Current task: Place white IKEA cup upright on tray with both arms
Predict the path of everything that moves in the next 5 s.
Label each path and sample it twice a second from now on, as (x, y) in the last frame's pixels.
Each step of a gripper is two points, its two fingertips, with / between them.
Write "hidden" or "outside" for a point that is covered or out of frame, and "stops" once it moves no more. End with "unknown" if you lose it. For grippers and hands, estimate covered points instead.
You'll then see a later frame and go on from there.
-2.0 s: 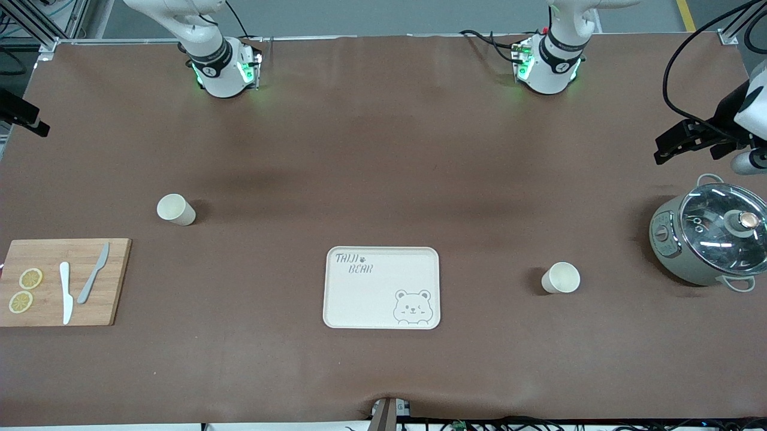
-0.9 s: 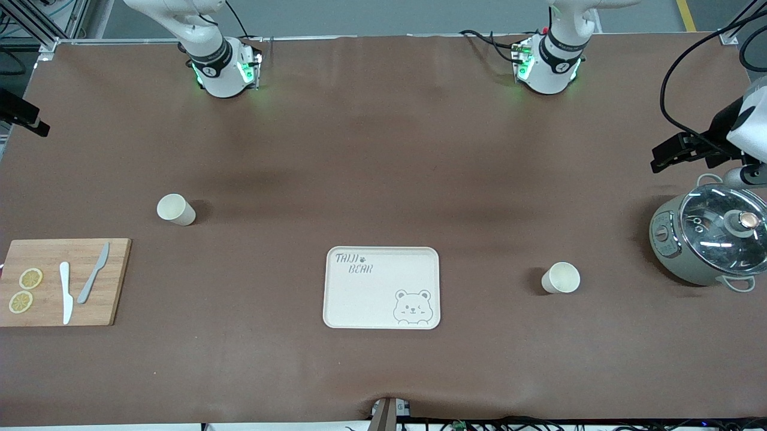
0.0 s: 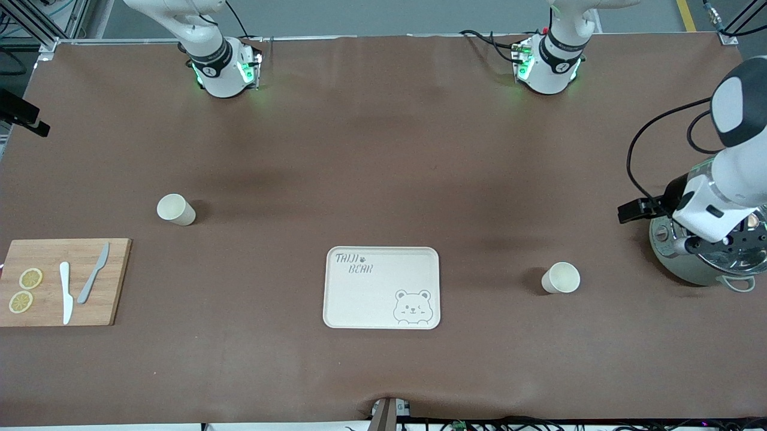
white cup: (560, 278) (560, 278) (560, 278) (560, 278) (560, 278) (560, 278) (560, 278) (541, 273) (501, 266) (465, 266) (432, 267)
robot's left gripper: (621, 220)/(664, 215) (601, 240)/(641, 234) (578, 250)/(612, 243) (577, 277)/(608, 268) (568, 280)/(590, 273) (568, 277)/(573, 275) (569, 277)/(570, 277) (550, 274)/(550, 273) (516, 264)/(517, 264) (467, 257)/(468, 256) (436, 257)/(437, 257)
robot's right gripper: outside/(47, 133) (3, 142)/(50, 145) (14, 152)/(60, 155) (31, 177)/(75, 179) (73, 215)/(111, 218) (105, 213)/(139, 216) (128, 207)/(159, 210) (142, 203)/(168, 206) (159, 202)/(165, 203) (164, 201)/(165, 201) (153, 201)/(154, 201)

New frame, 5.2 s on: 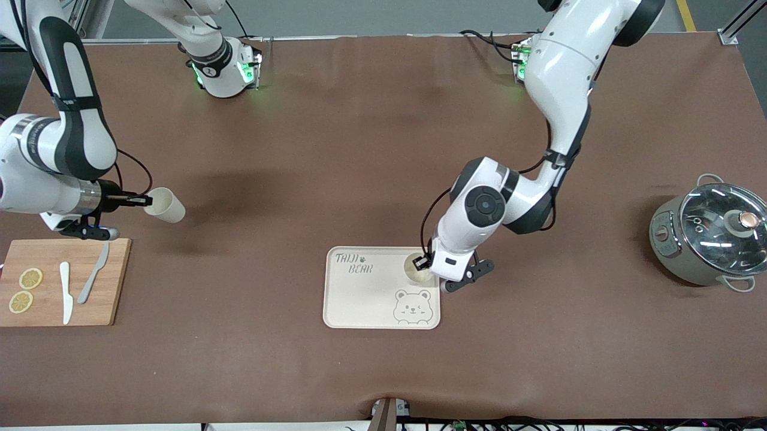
white cup: (165, 205) (164, 208) (197, 228) (257, 252) (317, 270) (336, 272) stops
robot's left gripper: (426, 264)/(427, 264) (427, 273)/(430, 271) (444, 285)/(468, 271) (537, 283)/(571, 264) (624, 259)/(662, 239) (678, 197)/(724, 180) (705, 163)/(756, 150) (672, 154)/(722, 145) (662, 148)/(713, 140) (645, 147)/(696, 141) (643, 150)/(693, 144)
robot's right gripper: (149, 201)/(150, 201) (148, 204)/(149, 204) (178, 225)/(178, 225) (242, 243)/(243, 243) (314, 260)/(314, 261) (333, 263)/(333, 263) (337, 259)/(338, 261) (327, 243)/(343, 263) (266, 238)/(287, 269) (194, 208)/(223, 236) (146, 169)/(181, 192)

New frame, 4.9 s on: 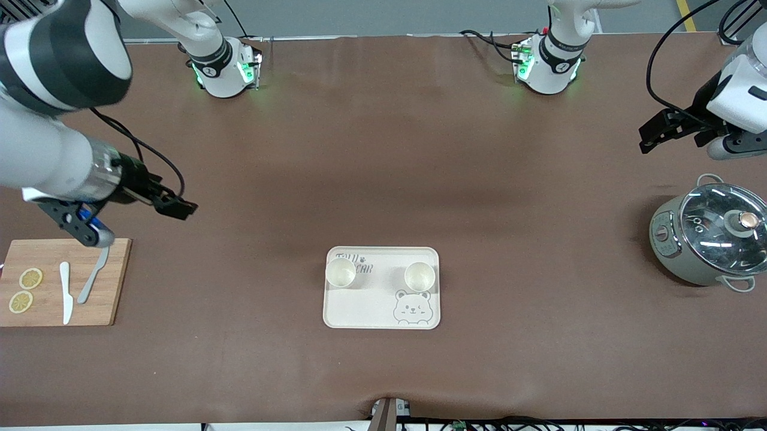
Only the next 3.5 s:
robot's left gripper: (643, 150)/(693, 144) (644, 148)/(694, 142) (648, 141)/(698, 134) stops
robot's right gripper: (160, 181)/(193, 206) (113, 156)/(152, 168) (22, 148)/(67, 149) (15, 131)/(63, 132) (16, 137)/(64, 138) (15, 137)/(63, 138) (14, 137)/(62, 138) (6, 136)/(56, 138)

